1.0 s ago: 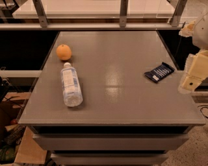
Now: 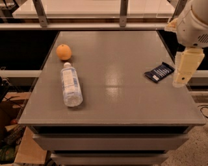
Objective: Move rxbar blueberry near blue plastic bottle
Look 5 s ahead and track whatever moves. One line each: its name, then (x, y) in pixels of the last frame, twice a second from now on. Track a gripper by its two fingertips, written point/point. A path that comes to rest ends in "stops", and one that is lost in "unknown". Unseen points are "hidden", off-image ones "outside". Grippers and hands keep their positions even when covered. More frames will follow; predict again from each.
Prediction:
dark blue rxbar blueberry bar: (159, 72) (159, 72) (159, 72) (159, 72) (159, 72) (159, 72) (159, 72) (160, 73) (161, 75) (156, 71) (150, 68)
robot gripper: (165, 29)/(177, 86) (154, 32)/(180, 81) (149, 39)/(181, 80) (147, 48)/(182, 83) (146, 55)/(177, 87) (145, 60)/(173, 89) (147, 64)/(169, 87) (151, 67)/(166, 83) (155, 71)/(163, 80) (150, 67)/(158, 77) (144, 64)/(152, 74)

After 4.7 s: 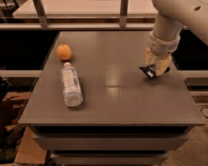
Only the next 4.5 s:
dark blue rxbar blueberry bar: (155, 70) (147, 67) (139, 65) (120, 68) (102, 71) (93, 73) (84, 75) (82, 76) (83, 82) (83, 85)
clear plastic bottle with blue label: (71, 86) (71, 86) (71, 86) (71, 86) (71, 86) (71, 86) (71, 86) (67, 86) (60, 86) (55, 87)
robot gripper: (149, 66)/(157, 76) (141, 63)/(149, 73) (133, 60)/(142, 70) (113, 65)/(124, 72) (94, 71)/(106, 74) (84, 74)/(97, 76) (75, 77)/(89, 77) (71, 76)/(89, 76) (61, 72)/(98, 74) (53, 67)/(107, 72)

